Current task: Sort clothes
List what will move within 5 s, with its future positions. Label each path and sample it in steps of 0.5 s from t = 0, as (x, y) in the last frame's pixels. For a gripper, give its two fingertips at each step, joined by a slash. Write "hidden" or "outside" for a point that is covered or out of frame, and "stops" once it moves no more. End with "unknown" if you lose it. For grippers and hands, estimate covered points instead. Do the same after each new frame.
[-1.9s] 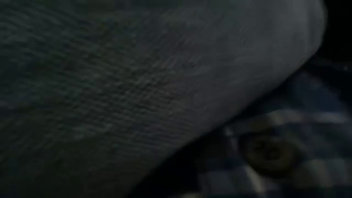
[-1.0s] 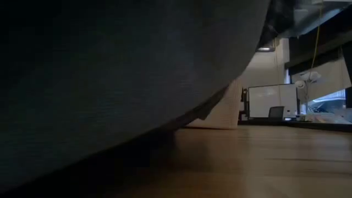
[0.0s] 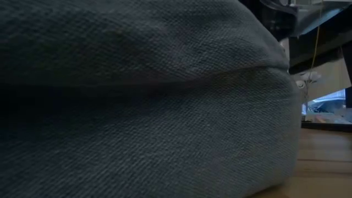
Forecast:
light blue jeans: (143, 99) (143, 99) (143, 99) (144, 99) (146, 100) (147, 100) (150, 100) (154, 100) stops
robot's left gripper: (80, 122)/(82, 127) (82, 120)/(85, 125) (83, 118)/(87, 123) (84, 119)/(87, 123) (84, 120)/(87, 124) (84, 120)/(87, 125) (88, 122)/(91, 127) (89, 122)/(92, 127) (89, 122)/(92, 127) (89, 120)/(92, 126) (93, 77)/(93, 75)
robot's right gripper: outside outside outside (197, 33)/(194, 29) (219, 19)/(211, 16) (220, 30)/(202, 24) (205, 55)/(192, 40) (199, 24)/(189, 9) (194, 43)/(188, 33) outside (271, 5)/outside

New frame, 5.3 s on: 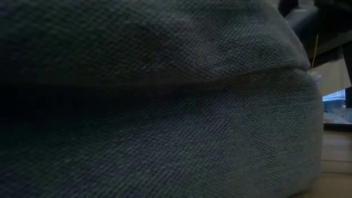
light blue jeans: (156, 100) (157, 101) (176, 99) (164, 99) (153, 99) (153, 98) (168, 99) (174, 99) (169, 90) (150, 84) (146, 85)
robot's left gripper: (76, 84)/(72, 81) (52, 116)/(42, 110) (75, 131)/(67, 126) (126, 124)/(126, 122) (141, 118)/(142, 114) (146, 114)/(146, 108) (147, 112)/(148, 106) (147, 111)/(148, 105) (153, 100)/(154, 93) (152, 105)/(153, 99) (143, 108)/(145, 101)
robot's right gripper: (285, 43)/(266, 29) (306, 89)/(276, 76) (272, 102)/(245, 86) (227, 118)/(207, 94) (209, 106)/(191, 83) (194, 89)/(176, 70) (215, 87)/(192, 71) (179, 59)/(159, 36) (171, 109)/(149, 88) (158, 136)/(138, 114) (156, 120)/(150, 114)

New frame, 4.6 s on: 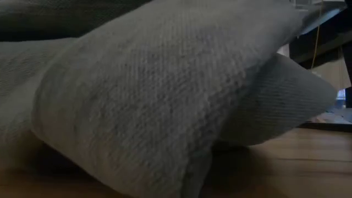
light blue jeans: (146, 83) (146, 85) (125, 73) (105, 61) (110, 66) (116, 71) (122, 76) stops
robot's left gripper: (152, 106)/(153, 100) (137, 102)/(137, 93) (111, 21)/(105, 3) (104, 12)/outside (99, 37)/(98, 25) (99, 56)/(100, 48) (98, 62)/(100, 55) (98, 62)/(100, 55) (95, 67)/(97, 61) (91, 62)/(91, 55) (71, 82)/(74, 80)
robot's right gripper: (156, 135)/(140, 118) (162, 109)/(157, 104) (173, 11)/(170, 6) outside outside (184, 44)/(184, 41) (194, 46)/(190, 36) (220, 6)/(210, 2) (205, 16)/(188, 3) (179, 79)/(167, 55) (169, 91)/(161, 68)

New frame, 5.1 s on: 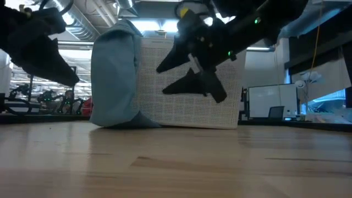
robot's left gripper: (73, 86)/(76, 83) (96, 77)/(100, 71) (105, 71)/(107, 64) (104, 71)/(107, 65) (100, 71)/(101, 64) (100, 71)/(101, 64) (99, 71)/(100, 63) (86, 51)/(85, 41) (67, 84)/(68, 81) (73, 98)/(77, 96) (93, 90)/(95, 84)
robot's right gripper: (166, 94)/(159, 72) (144, 98)/(144, 79) (120, 79)/(125, 65) (115, 88)/(116, 86) (141, 16)/(141, 16) outside (188, 17)/(188, 17) (180, 30)/(180, 30) (156, 93)/(151, 83) (120, 93)/(122, 81) (98, 84)/(105, 73)

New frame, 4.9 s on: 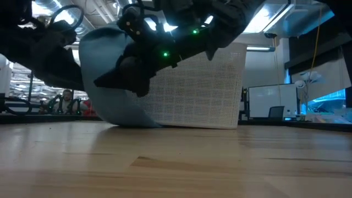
light blue jeans: (120, 73) (124, 70) (133, 65) (145, 54) (161, 36) (174, 31) (184, 40) (193, 38) (193, 38) (190, 41) (184, 47)
robot's left gripper: (91, 92)/(93, 87) (98, 84)/(98, 77) (98, 84)/(100, 79) (101, 88)/(105, 84) (101, 88)/(105, 84) (101, 88)/(105, 84) (97, 92)/(100, 88) (97, 90)/(99, 85) (93, 51)/(77, 33) (123, 67)/(124, 60) (123, 73)/(129, 71)
robot's right gripper: (98, 84)/(105, 73) (98, 82)/(100, 78) (103, 30)/(103, 30) outside outside outside (180, 44)/(176, 40) (211, 19)/(205, 17) outside outside outside

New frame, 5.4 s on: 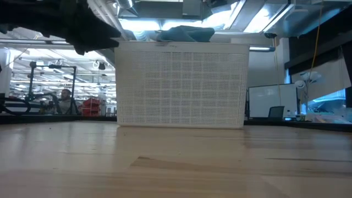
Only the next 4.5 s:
light blue jeans: (185, 47) (185, 62) hidden hidden hidden hidden hidden hidden hidden hidden
robot's left gripper: (118, 47)/(120, 38) (111, 64)/(113, 58) (109, 70)/(110, 64) (112, 55)/(109, 46) (111, 47)/(106, 37) (106, 54)/(104, 51) (98, 65)/(97, 65) (95, 62)/(95, 62) (96, 61)/(95, 61) (90, 47)/(90, 47)
robot's right gripper: (213, 4)/outside (188, 63)/(185, 57) (195, 67)/(190, 61) (221, 4)/(213, 3) (267, 1)/outside (284, 26)/(274, 22) (286, 40)/(285, 40) (290, 44)/(290, 44) (285, 45)/(284, 44) (278, 56)/(277, 56)

